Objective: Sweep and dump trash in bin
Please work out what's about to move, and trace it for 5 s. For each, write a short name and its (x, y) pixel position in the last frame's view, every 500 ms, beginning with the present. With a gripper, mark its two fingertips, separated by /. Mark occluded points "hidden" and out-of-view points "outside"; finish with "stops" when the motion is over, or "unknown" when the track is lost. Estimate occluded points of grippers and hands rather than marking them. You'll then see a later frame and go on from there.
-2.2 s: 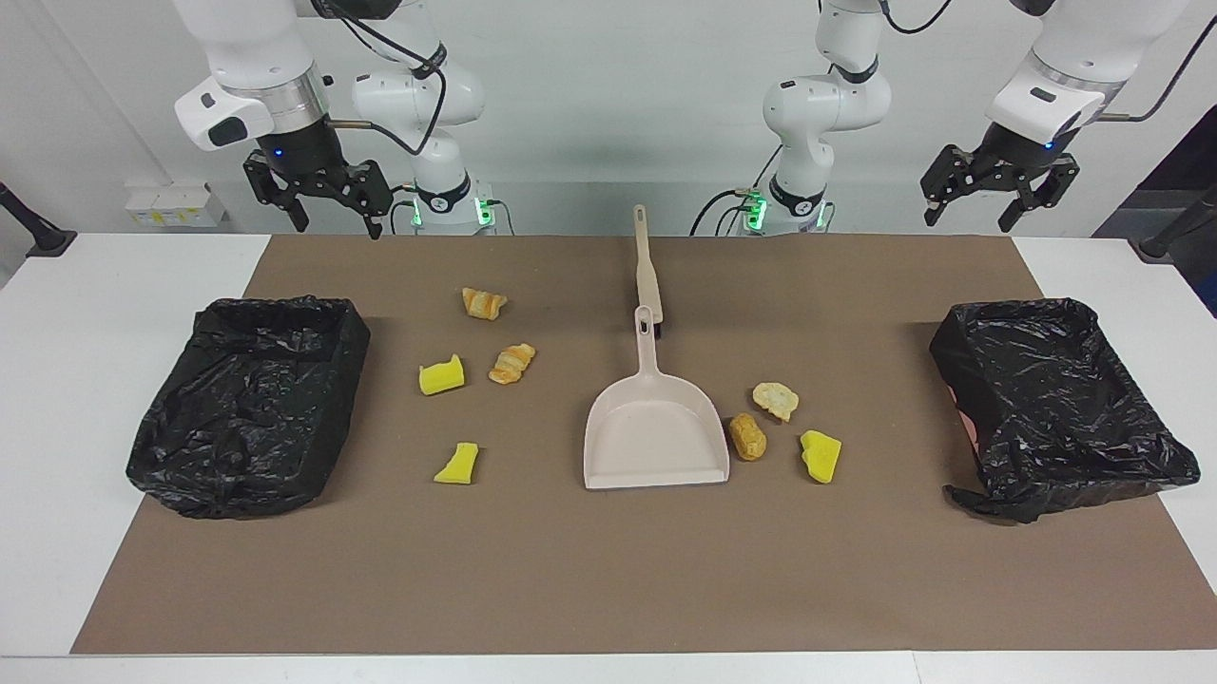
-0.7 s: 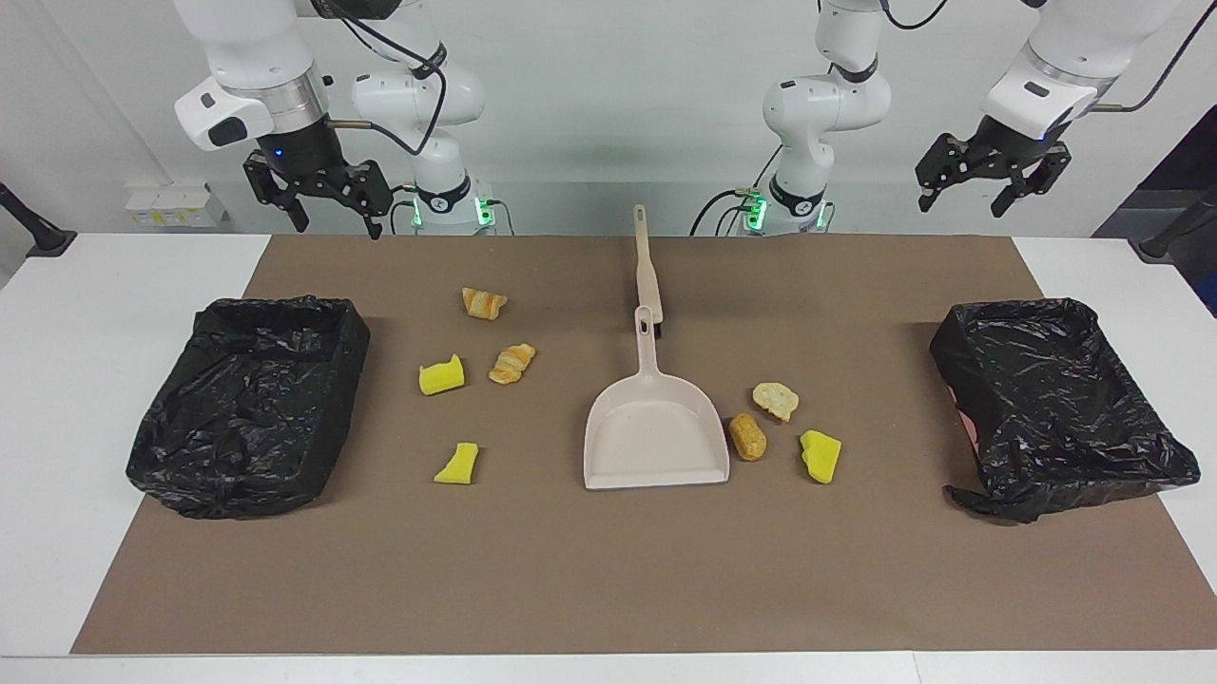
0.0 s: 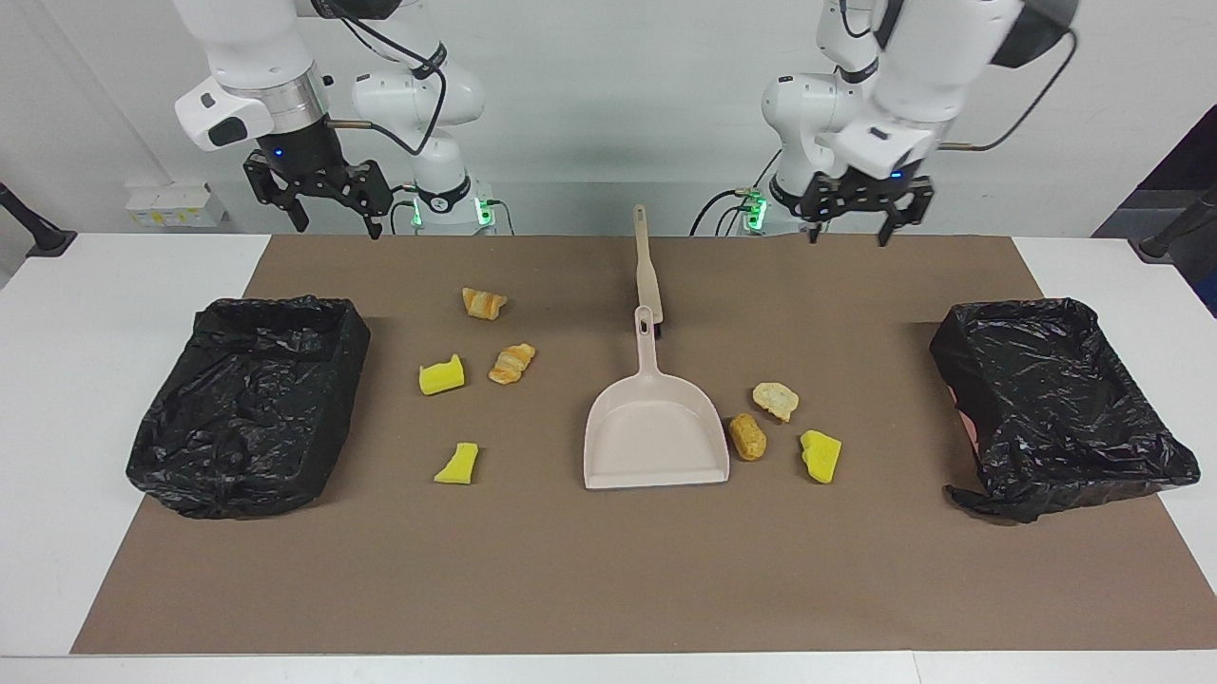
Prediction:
beige hand brush: (646, 276) (646, 276) (646, 276) (646, 276) (646, 276) (656, 278) (670, 283) (713, 289) (799, 339) (862, 414) (872, 445)
robot's left gripper: (816, 239)/(880, 241) (705, 238)/(761, 243) (658, 235)/(706, 240) (620, 238)/(664, 244) (621, 241)/(663, 246) (630, 247)/(650, 249) (659, 249)/(671, 250) (741, 256)/(755, 256) (838, 326)/(854, 327) (871, 383)/(888, 385) (859, 392)/(876, 395)
robot's right gripper: (306, 227)/(374, 235) (306, 227)/(374, 235) (293, 227)/(360, 236) (292, 227)/(360, 236) (290, 227)/(357, 236) (287, 229)/(354, 238) (298, 237)/(366, 245) (386, 320)/(455, 325) (525, 374)/(587, 378) (586, 388)/(642, 389) (614, 365)/(667, 365)

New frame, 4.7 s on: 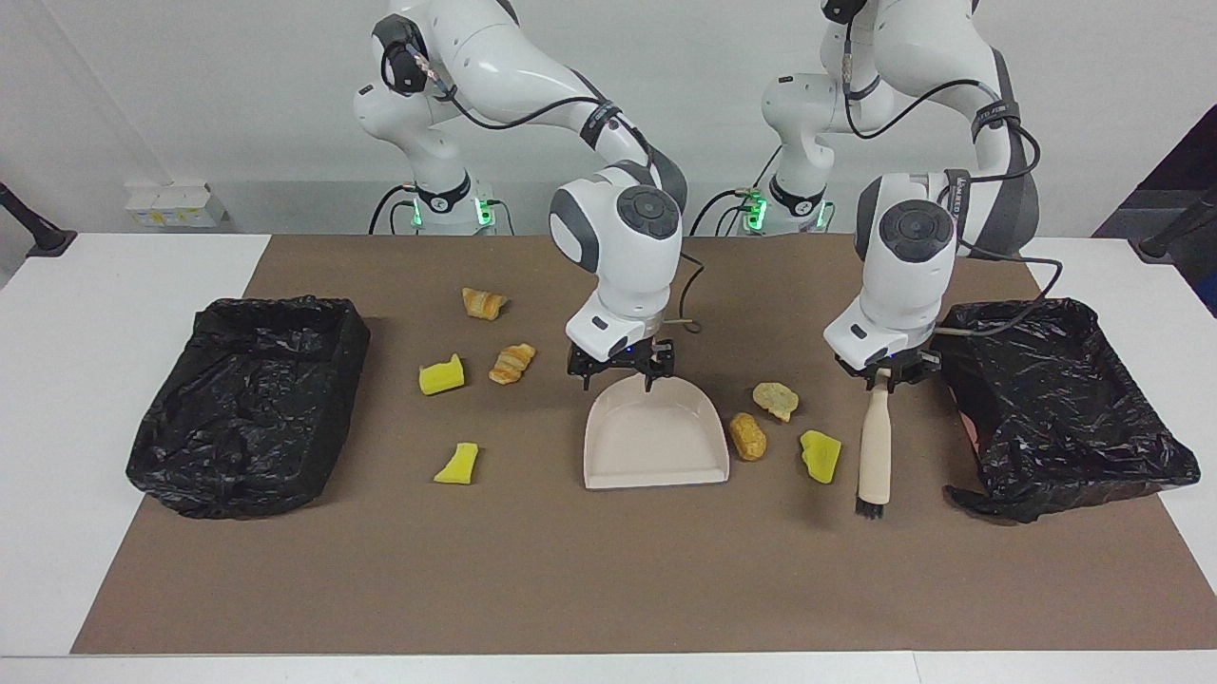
beige hand brush: (877, 443) (869, 446) (865, 448) (869, 448) (871, 448) (881, 452) (880, 458) (870, 449) (841, 427) (830, 394) (855, 405)
yellow sponge piece: (820, 454) (820, 454) (820, 454) (820, 454) (820, 454) (820, 454) (820, 454) (820, 454) (806, 448) (793, 435) (795, 435)
robot's left gripper: (869, 393)/(886, 395) (860, 392)/(877, 395) (865, 393)/(881, 395) (870, 393)/(887, 395) (874, 393)/(891, 395) (867, 402)/(884, 403) (863, 405)/(879, 406) (854, 396)/(869, 397) (824, 376)/(838, 377) (822, 352)/(836, 352) (831, 363)/(844, 360)
robot's right gripper: (594, 381)/(649, 384) (617, 357)/(668, 355) (623, 355)/(662, 351) (635, 354)/(652, 353) (636, 354)/(652, 352) (636, 354)/(652, 352) (636, 353)/(653, 352) (636, 354)/(652, 351) (617, 366)/(632, 359) (593, 377)/(607, 368) (579, 385)/(590, 373)

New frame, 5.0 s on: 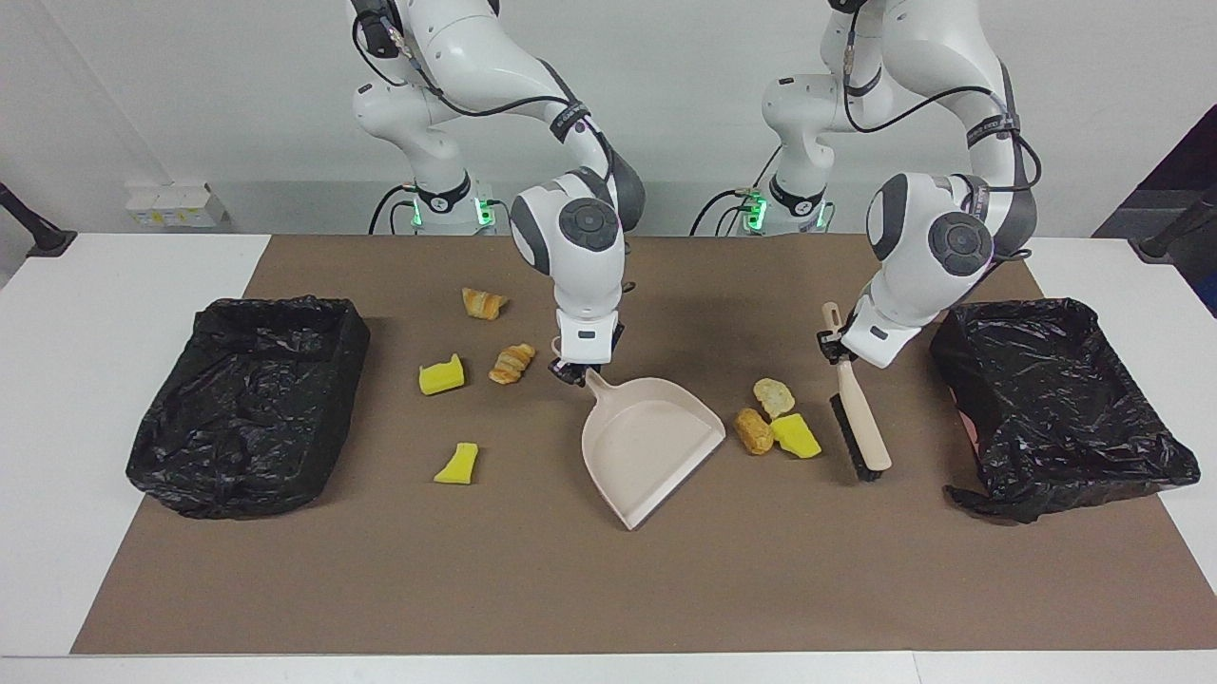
beige dustpan: (643, 435) (641, 425) (637, 419) (635, 416) (633, 413) (631, 410) (631, 410) (629, 410) (627, 409) (624, 409) (587, 412)
beige hand brush: (856, 405) (849, 404) (786, 400) (728, 392) (723, 379) (743, 362) (742, 343) (730, 335) (719, 328) (710, 321) (687, 278)
golden-brown bread roll: (753, 431) (750, 432) (717, 434) (674, 439) (638, 432) (627, 424) (627, 424) (625, 424) (623, 425) (621, 426) (583, 427)
pale pastry piece: (772, 397) (769, 396) (743, 387) (727, 382) (726, 382) (726, 382) (721, 382) (691, 380) (661, 379) (640, 378) (606, 375)
yellow sponge piece: (795, 435) (790, 435) (748, 430) (696, 416) (659, 402) (650, 399) (649, 399) (640, 398) (631, 398) (624, 397) (587, 398)
robot's left gripper: (831, 363)/(844, 360) (814, 366)/(827, 363) (776, 364)/(789, 362) (692, 347)/(705, 347) (686, 339)/(699, 338) (722, 318)/(735, 313) (704, 321)/(716, 317) (683, 324)/(696, 325) (676, 304)/(689, 305) (699, 249)/(713, 249) (673, 243)/(685, 242)
robot's right gripper: (579, 385)/(590, 373) (568, 389)/(576, 375) (565, 390)/(572, 376) (565, 391)/(571, 376) (564, 392)/(569, 377) (563, 392)/(568, 378) (563, 393)/(567, 378) (561, 394)/(565, 379) (560, 394)/(564, 380) (554, 396)/(557, 381) (494, 393)/(499, 378)

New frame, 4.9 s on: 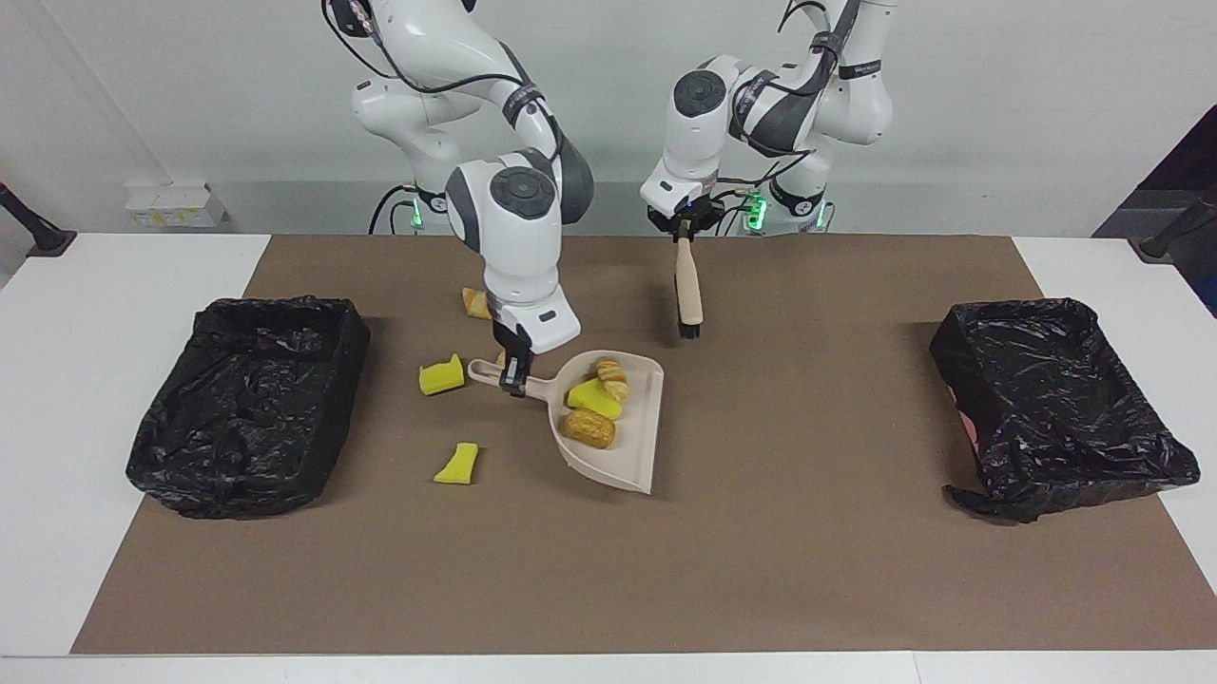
beige dustpan: (593, 412) (546, 407) (381, 382) (229, 361) (186, 361) (165, 354) (139, 351) (135, 349) (182, 364) (310, 402) (434, 428)
golden-brown bread roll: (590, 427) (542, 422) (371, 395) (222, 374) (234, 392) (279, 399) (281, 399) (281, 399) (281, 399) hidden (281, 399)
pale pastry piece: (612, 376) (567, 371) (409, 345) (279, 329) (309, 356) (308, 359) (308, 359) (308, 359) (308, 359) hidden (308, 359)
yellow sponge piece: (593, 399) (548, 394) (385, 367) (241, 346) (239, 356) (257, 361) (243, 376) (240, 374) (238, 372) hidden (238, 372)
robot's left gripper: (673, 241)/(686, 241) (677, 254)/(690, 253) (671, 259)/(704, 256) (717, 291)/(764, 287) (803, 312)/(855, 314) (861, 302)/(920, 303) (900, 274)/(963, 274) (916, 244)/(982, 244) (912, 243)/(978, 243) (915, 233)/(982, 233) (916, 233)/(983, 233)
robot's right gripper: (508, 395)/(512, 379) (375, 373)/(384, 356) (173, 331)/(188, 315) (93, 309)/(109, 293) (87, 308)/(104, 293) (72, 289)/(89, 273) (47, 281)/(63, 264) (50, 276)/(66, 260) (102, 296)/(119, 281) (212, 331)/(231, 318) (393, 362)/(413, 353)

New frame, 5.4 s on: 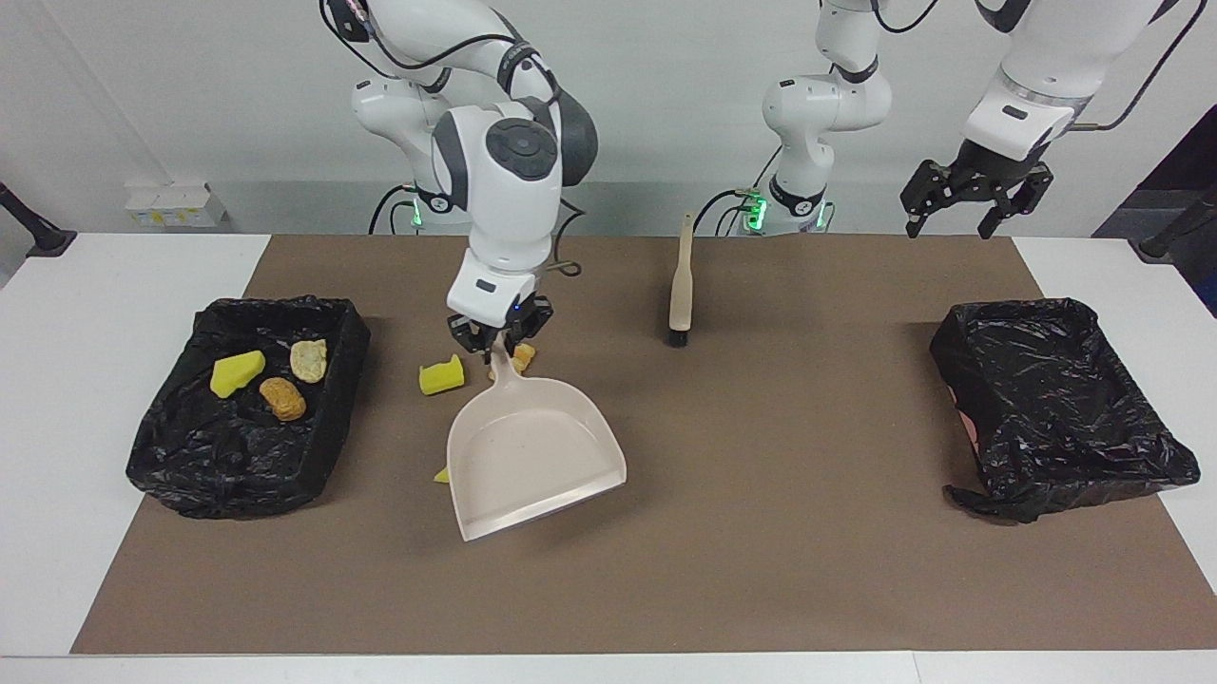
beige dustpan: (529, 439) (599, 436) (652, 431) (686, 427) (696, 431) (694, 437) stops
robot's left gripper: (916, 233)/(983, 233) (916, 233)/(983, 233) (916, 233)/(983, 233) (916, 233)/(983, 233) (916, 233)/(983, 233) (916, 233)/(983, 233) (916, 233)/(983, 233) (916, 233)/(983, 233) (916, 233)/(983, 233) (911, 232)/(978, 233) (901, 261)/(971, 264)
robot's right gripper: (485, 359)/(504, 354) (594, 356)/(613, 354) (645, 355)/(663, 353) (662, 355)/(680, 353) (670, 369)/(687, 367) (671, 372)/(688, 371) (658, 382)/(690, 382) (615, 380)/(674, 383) (516, 353)/(580, 364) (511, 293)/(574, 304) (567, 245)/(621, 255)

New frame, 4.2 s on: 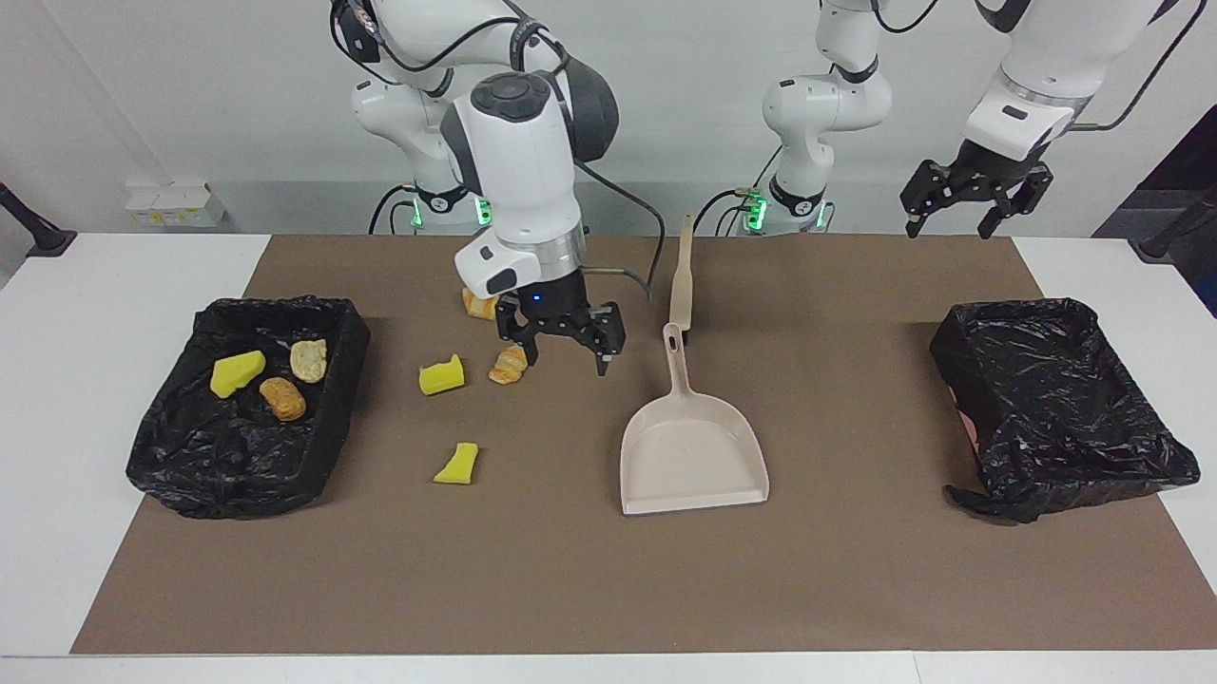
beige dustpan: (692, 441) (692, 441) (692, 441) (692, 441) (692, 441) (692, 441) (692, 441) (685, 441) (667, 446) (709, 428) (698, 388)
beige hand brush: (681, 285) (681, 285) (681, 285) (681, 285) (681, 285) hidden hidden hidden (631, 279) (573, 264) (523, 257)
robot's left gripper: (916, 233)/(983, 233) (909, 233)/(977, 234) (851, 298)/(919, 304) (715, 376)/(774, 383) (671, 371)/(724, 379) (657, 357)/(708, 365) (656, 358)/(704, 365) (670, 363)/(688, 366) (723, 378)/(739, 388) (791, 364)/(801, 379) (761, 345)/(768, 359)
robot's right gripper: (494, 329)/(557, 342) (526, 273)/(586, 282) (593, 243)/(645, 252) (642, 251)/(690, 259) (659, 250)/(703, 257) (659, 258)/(699, 264) (678, 265)/(690, 266) (664, 263)/(676, 266) (608, 248)/(620, 252) (572, 235)/(582, 241) (524, 231)/(531, 241)

